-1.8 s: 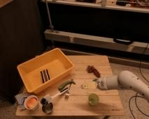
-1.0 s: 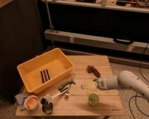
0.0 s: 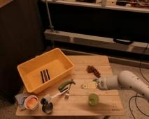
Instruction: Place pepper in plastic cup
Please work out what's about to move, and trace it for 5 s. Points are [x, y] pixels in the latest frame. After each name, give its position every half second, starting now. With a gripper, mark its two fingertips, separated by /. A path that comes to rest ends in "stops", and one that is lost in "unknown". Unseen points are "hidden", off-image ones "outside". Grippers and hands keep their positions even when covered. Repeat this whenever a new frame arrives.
robot's right gripper: [83, 85]/[92, 83] [83, 85]/[92, 83] [83, 85]/[92, 83] [80, 84]/[88, 77] [75, 84]/[78, 70] [74, 84]/[76, 69] [74, 86]/[74, 68] [73, 86]/[73, 68] [69, 88]/[67, 71] [65, 87]/[63, 74] [66, 89]/[63, 78]

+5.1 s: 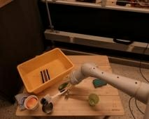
green pepper: [66, 84] [66, 84] [65, 84] [65, 84] [64, 85] [64, 84] [63, 83] [64, 83] [65, 82] [67, 81] [70, 79]
white and black dish brush: [52, 97] [51, 96] [50, 96] [50, 95] stops
robot's right gripper: [66, 89]/[63, 78] [65, 89]/[62, 79] [64, 87]/[62, 77] [63, 86]/[62, 79] [63, 83]/[63, 82] [62, 83]/[62, 82] [62, 83]/[62, 82] [62, 83]/[62, 82] [63, 82]/[63, 82] [62, 77]/[61, 76] [69, 78]/[68, 77]

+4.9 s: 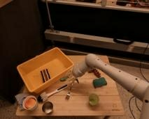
green pepper: [68, 79] [79, 80] [83, 83] [86, 85] [88, 88] [87, 91] [88, 93] [89, 94] [89, 92] [87, 89] [86, 91]
robot's right gripper: [67, 77]/[66, 77] [78, 79]/[78, 78] [82, 81]/[82, 80] [85, 83]/[85, 82] [87, 86]/[87, 85] [86, 90]/[86, 88] [87, 91]/[87, 90] [90, 93]/[90, 92] [89, 91]/[89, 90] [87, 87]/[87, 86] [86, 89]/[85, 88]

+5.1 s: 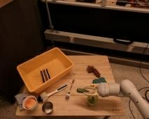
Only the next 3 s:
robot's right gripper: [85, 90]/[85, 89] [85, 90]/[85, 89] [89, 90]/[89, 89] [88, 90]/[88, 89] [88, 91]/[88, 90] [88, 92]/[88, 91] [87, 96]/[86, 87]

